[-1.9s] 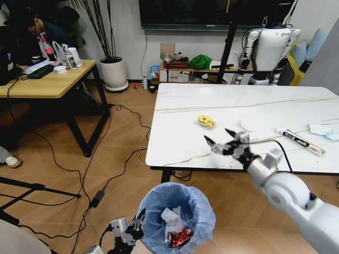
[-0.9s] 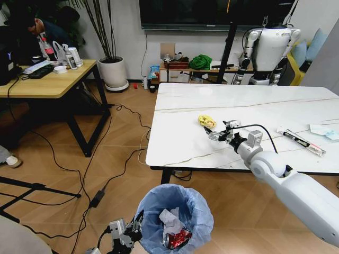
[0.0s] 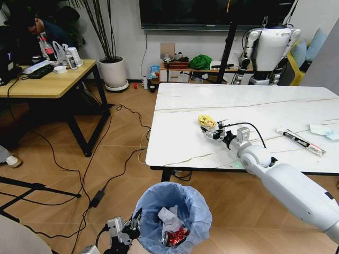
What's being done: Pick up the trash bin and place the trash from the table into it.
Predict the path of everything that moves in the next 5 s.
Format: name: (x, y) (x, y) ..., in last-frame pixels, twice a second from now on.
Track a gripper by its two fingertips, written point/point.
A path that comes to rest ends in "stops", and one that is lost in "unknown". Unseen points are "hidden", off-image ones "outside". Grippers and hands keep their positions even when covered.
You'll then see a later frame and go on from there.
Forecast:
trash bin with blue liner: (173, 219) (172, 219) (175, 219) (179, 219) (174, 220) (169, 220) (171, 220) (171, 219) (168, 218) (166, 215) (164, 214)
crumpled yellow wrapper: (207, 122) (207, 121) (210, 117) (208, 120) (196, 148) (183, 180) (173, 205) (169, 222) (163, 229) (160, 225) (159, 224)
robot's left gripper: (140, 210)/(140, 210) (139, 210)/(139, 210) (141, 211)/(141, 211) (147, 212)/(147, 212) (141, 211)/(141, 211) (138, 212)/(138, 212) (140, 211)/(140, 211) (138, 213)/(138, 213) (137, 210)/(137, 210) (131, 206)/(131, 206) (130, 205)/(130, 205)
robot's right gripper: (216, 123)/(202, 127) (211, 124)/(205, 125) (209, 123)/(209, 123) (206, 127)/(206, 127) (202, 157)/(201, 157) (183, 188)/(183, 188) (178, 210)/(177, 210) (190, 188)/(180, 198) (252, 140)/(230, 146) (283, 146)/(260, 150) (300, 156)/(276, 158)

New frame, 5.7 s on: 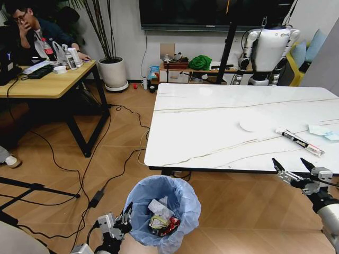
crumpled yellow wrapper: (158, 222) (159, 223) (159, 224) (159, 224) (160, 225) (160, 225) (159, 225) (158, 225) (155, 225) (154, 227) (154, 228)
long black-and-white chopstick wrapper: (300, 141) (290, 142) (280, 142) (271, 142) (261, 142) (253, 143) (245, 143) (241, 143) stops
round white plastic lid: (249, 125) (240, 125) (232, 126) (223, 126) (215, 126) (206, 126) (199, 126) (196, 126) stops
blue paper cup: hidden hidden (338, 139) (337, 139) (332, 138) (325, 139) (318, 139) (315, 139) stops
robot's left gripper: (130, 204)/(130, 204) (130, 205)/(130, 205) (131, 206)/(131, 206) (131, 206)/(132, 206) (132, 207)/(132, 207) (132, 207)/(132, 207) (133, 207)/(133, 207) (132, 207)/(132, 207) (124, 208)/(124, 208) (125, 210)/(125, 210) (126, 211)/(126, 211)
robot's right gripper: (299, 158)/(275, 160) (299, 158)/(275, 159) (299, 158)/(275, 159) (299, 158)/(275, 159) (300, 158)/(276, 159) (299, 158)/(276, 159) (299, 157)/(275, 159) (295, 151)/(271, 156) (260, 137)/(243, 143) (259, 144)/(243, 150) (256, 148)/(247, 151)

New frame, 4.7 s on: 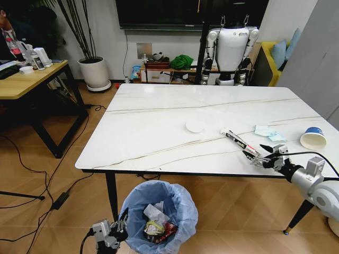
trash bin with blue liner: (159, 217) (159, 218) (160, 218) (159, 217) (163, 217) (169, 220) (169, 220) (166, 221) (162, 223) stops
crumpled yellow wrapper: (154, 228) (155, 228) (155, 228) (153, 227) (157, 227) (163, 230) (163, 231) (160, 232) (157, 233) stops
long black-and-white chopstick wrapper: (240, 143) (241, 143) (242, 143) (225, 148) (196, 186) (194, 210) (191, 216) (176, 228) (162, 240) (152, 247) (152, 246)
robot's left gripper: (126, 210)/(126, 210) (126, 210)/(126, 210) (127, 210)/(127, 210) (126, 209)/(126, 209) (127, 207)/(127, 207) (137, 212)/(137, 212) (137, 211)/(137, 211) (136, 213)/(136, 213) (131, 217)/(132, 217) (127, 218)/(127, 218) (127, 216)/(128, 216)
robot's right gripper: (259, 146)/(245, 152) (254, 149)/(249, 151) (253, 149)/(253, 149) (230, 152)/(230, 152) (212, 183)/(212, 183) (213, 214)/(213, 214) (213, 210)/(212, 224) (228, 147)/(213, 168) (241, 121)/(225, 133) (217, 122)/(204, 132) (202, 120)/(190, 130)

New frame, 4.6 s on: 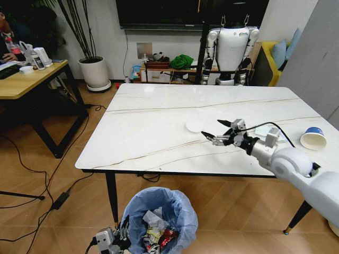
trash bin with blue liner: (159, 223) (160, 222) (158, 221) (158, 221) (158, 221) (157, 220) (157, 220) (162, 221) (166, 220) stops
crumpled yellow wrapper: (154, 233) (155, 232) (154, 232) (154, 231) (153, 231) (152, 231) (152, 230) (157, 232) (160, 231) stops
long black-and-white chopstick wrapper: (152, 247) (152, 246) (151, 244) (151, 244) (151, 243) (150, 243) (150, 242) (154, 244) (157, 244) stops
round white plastic lid: (195, 126) (195, 126) (195, 126) (195, 126) (194, 126) (193, 125) (190, 125) (202, 127) (208, 134) (198, 156) (184, 180)
robot's left gripper: (127, 217)/(127, 217) (127, 216)/(127, 216) (126, 216)/(126, 216) (126, 216)/(126, 216) (125, 215)/(125, 215) (125, 215)/(125, 215) (125, 214)/(125, 214) (131, 214)/(131, 214) stops
robot's right gripper: (215, 120)/(202, 131) (200, 121)/(188, 131) (195, 123)/(183, 133) (195, 123)/(183, 132) (193, 125)/(182, 134) (189, 129)/(184, 133) (186, 131)/(186, 131) (199, 134)/(199, 134) (209, 141)/(209, 141) (185, 163)/(185, 164) (179, 196)/(178, 196)

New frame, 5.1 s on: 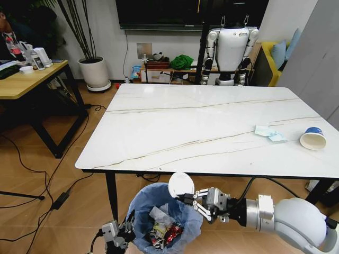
trash bin with blue liner: (165, 219) (168, 219) (173, 222) (175, 222) (174, 221) (171, 220) (170, 219) (170, 220) (168, 220) (163, 220) (163, 221)
crumpled yellow wrapper: (159, 229) (163, 229) (167, 234) (169, 234) (166, 233) (164, 231) (162, 230) (162, 231) (161, 231) hidden hidden
long black-and-white chopstick wrapper: (157, 241) (161, 240) (165, 245) (167, 246) (165, 244) (163, 243) (162, 242) (162, 243) (160, 244) (156, 244) (155, 244)
round white plastic lid: (181, 185) (175, 203) (174, 231) (176, 231) (174, 230) (173, 228) (171, 227) (171, 228) (169, 228) (166, 228) (165, 228)
blue paper cup: (313, 139) (313, 139) (313, 139) (313, 139) (313, 139) (313, 140) (288, 140) (273, 141) stops
robot's left gripper: (132, 212)/(132, 212) (136, 212)/(136, 212) (139, 216)/(140, 216) (142, 214)/(142, 214) (140, 213)/(141, 213) (137, 212)/(137, 212) (136, 211)/(137, 211) (137, 211)/(137, 211) (134, 212)/(134, 212) (130, 214)/(130, 214) (130, 214)/(130, 214)
robot's right gripper: (177, 200)/(177, 200) (173, 208)/(172, 213) (188, 168)/(181, 187) (271, 134)/(251, 144) (313, 168)/(287, 174) (303, 174)/(280, 178) (302, 174)/(279, 179) (302, 174)/(279, 179) (300, 153)/(277, 158) (291, 142)/(271, 145) (291, 140)/(273, 143)

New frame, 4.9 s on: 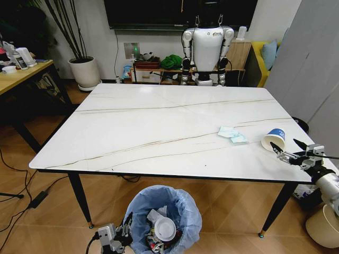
blue paper cup: (274, 140) (274, 140) (267, 140) (266, 140) (267, 141) (266, 144) (265, 146) (266, 146) (270, 146) (273, 147) (270, 147)
robot's right gripper: (292, 140)/(273, 143) (287, 142)/(275, 144) (280, 144)/(280, 144) (281, 145)/(281, 145) (282, 142)/(282, 142) (280, 136)/(280, 136) (282, 140)/(280, 140) (282, 148)/(270, 152) (288, 145)/(271, 150) (282, 146)/(276, 148) (282, 143)/(282, 143)

